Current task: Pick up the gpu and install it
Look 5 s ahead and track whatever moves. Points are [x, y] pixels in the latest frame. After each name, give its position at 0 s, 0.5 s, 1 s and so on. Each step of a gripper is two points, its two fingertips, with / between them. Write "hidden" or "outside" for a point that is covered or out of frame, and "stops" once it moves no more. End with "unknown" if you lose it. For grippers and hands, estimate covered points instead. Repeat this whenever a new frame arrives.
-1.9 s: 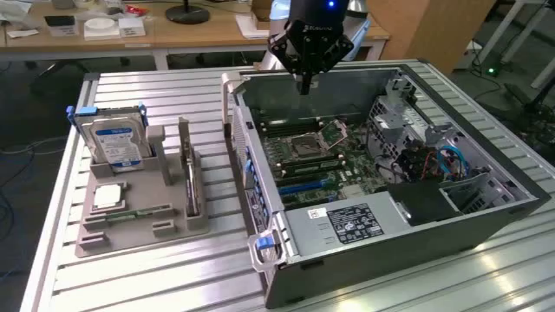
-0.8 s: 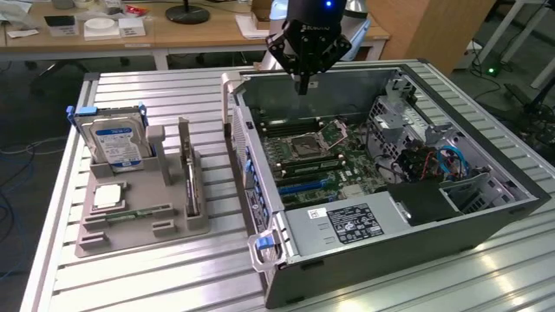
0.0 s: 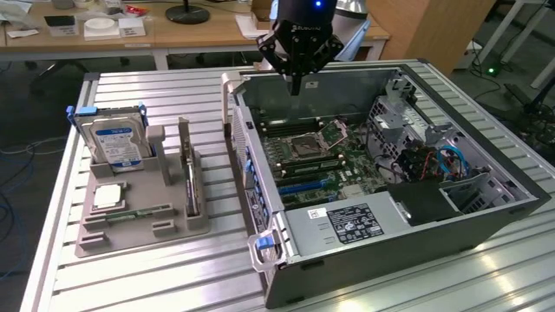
gripper: [292, 92]/[292, 92] [286, 93]/[286, 93] [281, 93]/[280, 93] [275, 94]/[275, 94] [270, 94]/[270, 94] [265, 95]/[264, 95] [260, 95]/[260, 95] [254, 96]/[253, 96] [249, 96]/[248, 96] [244, 96]/[243, 96] [239, 97]/[238, 97]

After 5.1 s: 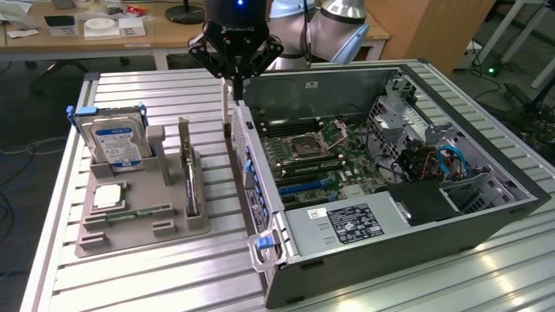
gripper: [238, 97]/[237, 97] [232, 97]/[232, 97] [225, 98]/[225, 98] [218, 99]/[218, 99] [212, 99]/[212, 99] [206, 100]/[206, 100] [201, 100]/[201, 100] [196, 101]/[195, 101] [190, 101]/[190, 101] [184, 102]/[184, 102] [175, 103]/[175, 103]

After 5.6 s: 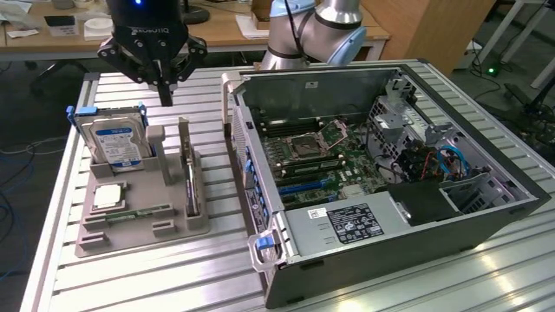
gripper: [168, 103]/[167, 103] [167, 103]/[167, 103] [167, 103]/[167, 103] [167, 103]/[167, 103] [173, 103]/[162, 104] [180, 102]/[154, 103] [182, 102]/[151, 103] [182, 101]/[151, 104] [183, 104]/[151, 107] [183, 108]/[152, 111] [183, 111]/[152, 114]

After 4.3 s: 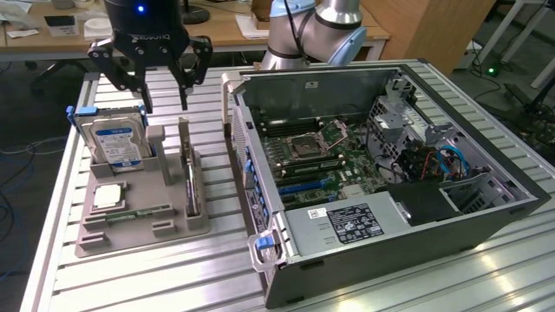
gripper: [183, 107]/[151, 110] [183, 109]/[152, 113] [184, 114]/[153, 117] [185, 120]/[154, 124] [186, 126]/[156, 129] [188, 130]/[158, 134] [192, 134]/[162, 138] [196, 136]/[167, 140] [196, 140]/[168, 144] [197, 144]/[169, 148] [197, 148]/[170, 152]

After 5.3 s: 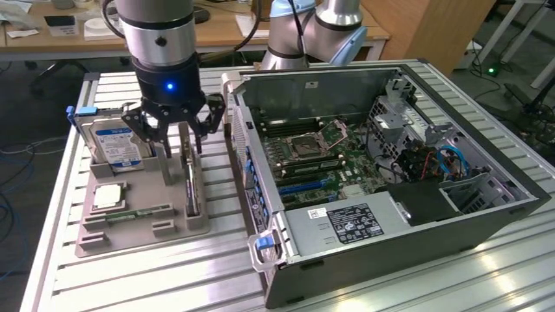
gripper: [198, 151]/[170, 154] [198, 156]/[171, 160] [199, 160]/[172, 164] [199, 164]/[173, 168] [200, 166]/[173, 170] [200, 167]/[174, 171] [200, 167]/[174, 171] [202, 166]/[171, 171] [202, 167]/[172, 171] [202, 168]/[172, 173] [203, 172]/[173, 176]

